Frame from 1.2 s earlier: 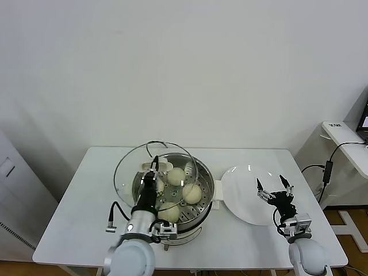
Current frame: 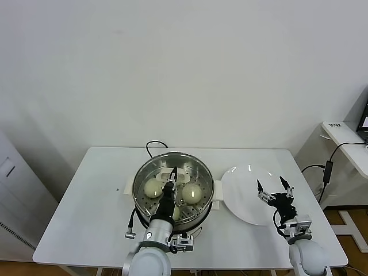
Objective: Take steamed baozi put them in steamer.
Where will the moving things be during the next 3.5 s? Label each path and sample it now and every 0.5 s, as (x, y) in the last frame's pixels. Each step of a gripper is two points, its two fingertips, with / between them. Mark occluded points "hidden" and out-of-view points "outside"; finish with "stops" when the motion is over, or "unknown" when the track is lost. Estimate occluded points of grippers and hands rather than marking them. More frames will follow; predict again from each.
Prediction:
robot's left gripper: (175, 165)/(175, 166) (175, 166)/(175, 167) (174, 167)/(174, 168) (169, 166)/(171, 174) (169, 156)/(182, 179) (121, 135)/(146, 146) (96, 160)/(118, 164) (93, 173)/(114, 176)
robot's right gripper: (279, 179)/(257, 182) (280, 180)/(258, 182) (280, 180)/(258, 182) (281, 180)/(260, 182) (282, 178)/(261, 180) (288, 176)/(266, 177) (289, 180)/(267, 181) (285, 185)/(264, 185)

